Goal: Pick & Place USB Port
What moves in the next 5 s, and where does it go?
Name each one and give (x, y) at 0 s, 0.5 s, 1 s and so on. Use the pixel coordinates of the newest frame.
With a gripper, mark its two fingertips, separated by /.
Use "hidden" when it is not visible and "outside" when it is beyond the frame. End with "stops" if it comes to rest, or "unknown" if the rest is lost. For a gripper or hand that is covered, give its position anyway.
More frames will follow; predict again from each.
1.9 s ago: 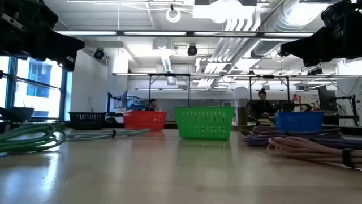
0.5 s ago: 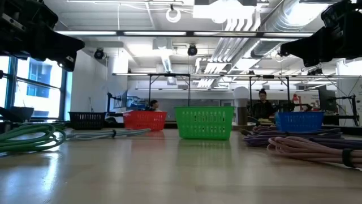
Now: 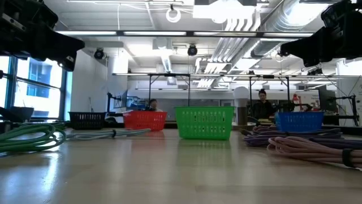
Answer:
black coiled cable: (293, 133) (293, 133) (293, 133) (293, 133) (293, 133) (293, 133) (293, 133) (293, 133) (293, 133) (291, 124) (269, 79)
robot's left gripper: (82, 47)/(82, 47) (83, 47)/(83, 47) (81, 47)/(81, 47) (84, 49)/(81, 46) (88, 52)/(80, 43) (88, 52)/(80, 43) (91, 54)/(85, 44) (89, 51)/(81, 41) (88, 51)/(80, 40) (89, 51)/(81, 41) (89, 28)/(80, 18)
robot's right gripper: (281, 49)/(281, 49) (281, 49)/(281, 49) (282, 46)/(282, 46) (280, 29)/(277, 33) outside (291, 17)/(278, 28) (297, 82)/(284, 86) (303, 124)/(291, 122) (304, 140)/(293, 138) (300, 139)/(298, 139) (279, 87)/(278, 87)

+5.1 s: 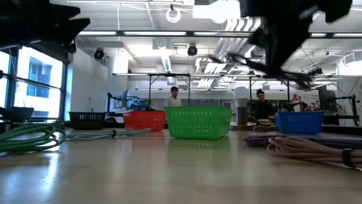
black coiled cable: (265, 70) (228, 36) (191, 2) (190, 2) (188, 2) (186, 5) (179, 10) (148, 26) (95, 37) (88, 73) (89, 96)
robot's left gripper: (88, 21)/(79, 12) outside outside outside outside outside outside outside (97, 23)/(97, 23) (88, 58)/(89, 58) (94, 90)/(95, 90)
robot's right gripper: (270, 70)/(269, 70) outside outside outside outside outside outside (196, 17)/(196, 17) (216, 37)/(217, 34) stops

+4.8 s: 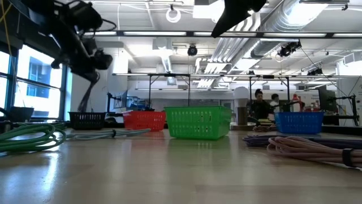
black coiled cable: (89, 92) (88, 102) (87, 111) hidden hidden hidden hidden hidden hidden hidden hidden
gray coiled cable: (106, 134) (106, 134) (106, 134) (106, 134) (106, 134) (106, 134) (106, 134) (108, 132) (117, 119) (129, 83) (141, 20)
black plastic basket: (87, 121) (83, 121) (79, 121) stops
robot's left gripper: (94, 80)/(95, 80) (95, 96)/(95, 96) (95, 99)/(99, 98) (110, 83)/(117, 79) (113, 66)/(114, 58) (106, 92)/(106, 89) (103, 118)/(104, 117) (102, 129)/(104, 128) (105, 134)/(105, 135) (130, 79)/(130, 79) outside
robot's right gripper: (215, 35)/(215, 34) (216, 36)/(216, 36) (218, 37)/(217, 37) (220, 38)/(219, 39) (224, 41)/(223, 41) (224, 41)/(223, 42) (225, 41)/(224, 43) (228, 39)/(226, 41) (232, 30)/(230, 34) (213, 3)/(211, 11) outside

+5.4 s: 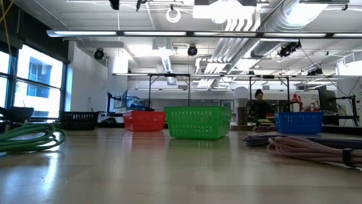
gray coiled cable: (142, 1) (148, 1) (151, 1) (154, 2) (219, 16) (260, 41) (277, 72) (284, 105) (293, 118) stops
robot's left gripper: outside outside outside outside (158, 3)/outside (154, 29)/(155, 26) (147, 49)/(147, 47) (145, 52)/(146, 51) (145, 52)/(146, 51) (142, 58)/(143, 57) (141, 58)/(139, 55)
robot's right gripper: outside outside outside outside (222, 19)/(222, 19) (271, 42)/(271, 42) (277, 85)/(277, 85) (289, 109)/(289, 109) (288, 112)/(292, 111) (262, 80)/(266, 84) (265, 46)/(259, 53)

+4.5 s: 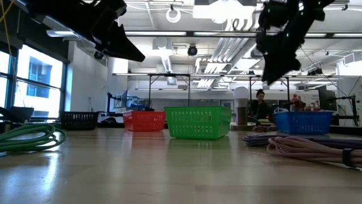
purple coiled cable: (305, 142) (305, 142) (305, 142) (305, 142) (305, 142) (305, 140) (283, 114) (257, 81) (224, 53) (189, 27) (184, 26)
robot's left gripper: (142, 58)/(143, 57) (141, 58)/(139, 55) (137, 62)/(136, 59) (137, 62)/(135, 58) (134, 67)/(132, 63) (133, 68)/(131, 64) (131, 66)/(129, 61) (145, 39)/(142, 32) (156, 12)/outside (167, 14)/outside (168, 7)/outside
robot's right gripper: (262, 80)/(266, 84) (265, 46)/(259, 53) (287, 85)/(277, 92) (318, 134)/(306, 140) (312, 135)/(298, 141) (308, 146)/(297, 149) (297, 149)/(297, 149) (256, 87)/(256, 87) (197, 19)/(197, 19) (175, 6)/(175, 6) (175, 14)/(175, 14)

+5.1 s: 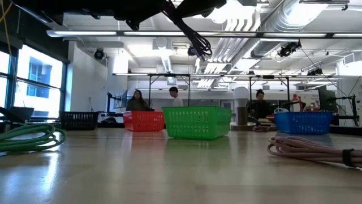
purple coiled cable: (184, 27) (154, 32) (125, 36) (95, 41) (81, 64) (76, 88) (76, 91) (72, 84) (71, 85) (73, 90) (76, 98)
robot's left gripper: (167, 5)/outside (167, 10)/(167, 10) (122, 29)/(122, 29) (98, 23)/(99, 24) (82, 44)/(82, 44) (78, 84)/(79, 84) (82, 80)/(82, 80) (79, 65)/(80, 65) (72, 76)/(73, 76) (82, 71)/(83, 72) (82, 80)/(82, 81)
robot's right gripper: (175, 14)/(175, 14) (178, 17)/(177, 20) (195, 33)/(197, 32) (195, 34)/(197, 34) stops

